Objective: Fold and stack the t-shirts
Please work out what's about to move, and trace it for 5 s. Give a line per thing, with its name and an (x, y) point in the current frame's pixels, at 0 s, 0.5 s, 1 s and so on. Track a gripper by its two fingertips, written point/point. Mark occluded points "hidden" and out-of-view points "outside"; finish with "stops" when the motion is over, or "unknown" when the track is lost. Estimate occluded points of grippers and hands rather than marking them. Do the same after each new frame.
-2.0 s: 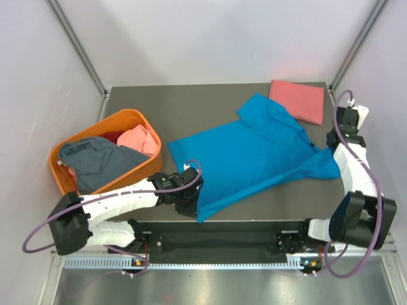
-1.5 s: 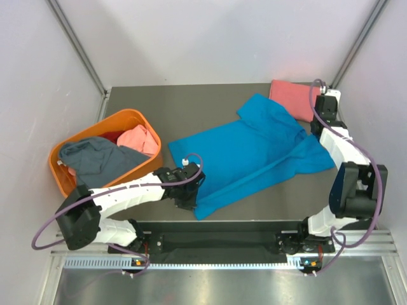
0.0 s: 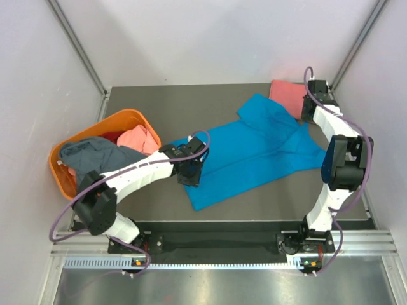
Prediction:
robot's left gripper: (191, 186)/(197, 187) (202, 202)/(205, 203) (198, 203)/(201, 204) (191, 202)/(195, 202) (181, 207)/(185, 208) (177, 203)/(184, 204) (178, 189)/(187, 192) (176, 191)/(184, 194) stops
robot's right gripper: (307, 120)/(312, 120) (323, 145)/(327, 147) (321, 156)/(324, 158) (327, 160)/(327, 160) (334, 174)/(334, 174) (336, 169)/(339, 171) (323, 150)/(328, 153) (310, 158)/(314, 161) (309, 157)/(311, 159) (310, 156)/(310, 156) (309, 150)/(309, 150)

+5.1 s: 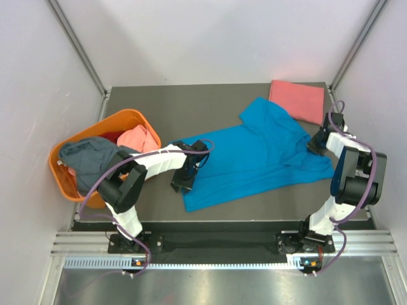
robot's left gripper: (178, 192)/(183, 194) (177, 192)/(183, 194) (178, 182)/(185, 185) (181, 183)/(189, 186) (181, 184)/(186, 187) (184, 186)/(184, 186) (184, 186)/(184, 186) (183, 186)/(183, 186) (181, 186)/(181, 186) (180, 186)/(180, 186) (178, 179)/(183, 181)
robot's right gripper: (309, 150)/(309, 150) (308, 147)/(308, 147) (304, 143)/(306, 145) (304, 146)/(307, 149) (296, 152)/(300, 156) (296, 152)/(296, 152) (292, 140)/(292, 140) (291, 138)/(291, 138) (284, 133)/(284, 133) (272, 134)/(272, 134) (268, 128)/(276, 127)

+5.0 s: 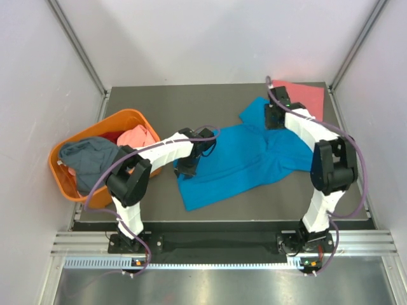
robot's left gripper: (179, 177)/(183, 179) (199, 178)/(203, 179) (193, 191)/(198, 192) (192, 191)/(197, 192) (191, 192)/(196, 193) (216, 152)/(223, 153) (250, 147)/(256, 148) (266, 146)/(272, 147) (271, 150)/(273, 150) (274, 150)/(274, 150) (268, 148)/(268, 148)
robot's right gripper: (271, 128)/(278, 127) (318, 165)/(322, 169) (323, 168)/(327, 174) (328, 172)/(328, 172) (334, 175)/(334, 175) (334, 148)/(340, 153) (305, 130)/(310, 131) (299, 130)/(304, 130) (297, 132)/(298, 132) (296, 129)/(296, 129) (291, 123)/(291, 123)

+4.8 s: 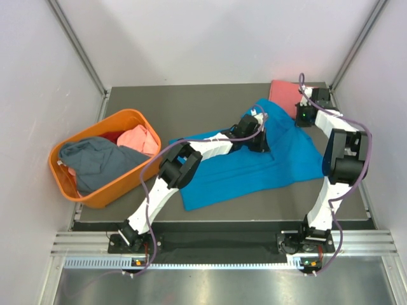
robot's left gripper: (270, 151)/(270, 151) (266, 144)/(266, 144) (260, 149)/(260, 149) (256, 146)/(256, 146) (259, 145)/(263, 146) (260, 144)/(265, 145) (260, 143)/(260, 143) (255, 142)/(255, 142) (240, 139)/(245, 140) (206, 171)/(212, 172) (191, 185)/(198, 186)
robot's right gripper: (295, 125)/(295, 125) (289, 120)/(289, 120) (277, 114)/(277, 114) (275, 114)/(275, 114) (275, 114)/(275, 114) (275, 114)/(275, 114) (275, 114)/(275, 114) (275, 114)/(275, 114) (291, 120)/(297, 122) (317, 159)/(322, 163) (327, 159)/(332, 163)

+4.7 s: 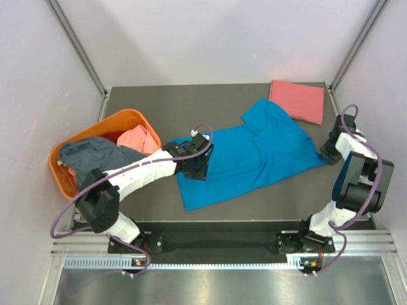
blue t-shirt: (249, 155) (249, 155) (249, 155) (251, 156) (252, 156) (253, 158) (256, 162) (259, 169) stops
robot's left gripper: (198, 178)/(205, 179) (185, 187)/(193, 187) (179, 198)/(188, 197) (179, 201)/(188, 200) (187, 205)/(187, 205) (183, 202)/(183, 202) (182, 205)/(182, 205) (182, 209)/(183, 209) (186, 177)/(193, 178) (194, 142)/(201, 143) (198, 149)/(204, 150)
robot's right gripper: (322, 158)/(327, 163) (327, 159)/(333, 163) (326, 162)/(331, 166) (328, 163)/(328, 163) (328, 163)/(328, 163) (340, 168)/(340, 168) (343, 179)/(343, 179) (348, 196)/(348, 196) (348, 173)/(354, 180) (322, 123)/(329, 128) (318, 122)/(322, 130)

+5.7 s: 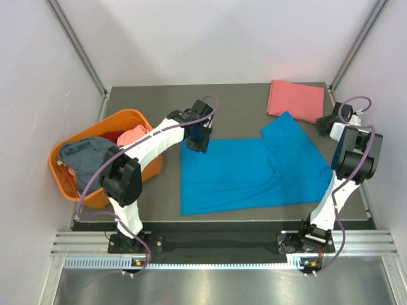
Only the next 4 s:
robot's left gripper: (200, 152)/(205, 153) (199, 151)/(204, 152) (199, 151)/(204, 153) (197, 151)/(203, 152) (196, 153)/(202, 155) (194, 155)/(200, 156) (198, 137)/(204, 138) (191, 144)/(196, 145) (187, 156)/(192, 158)
robot's right gripper: (318, 122)/(320, 127) (328, 117)/(328, 117) (330, 120)/(330, 120) (334, 117)/(336, 120) (312, 97)/(312, 97) (300, 107)/(300, 107) (303, 97)/(304, 98) (290, 113)/(293, 116) (288, 118)/(291, 121)

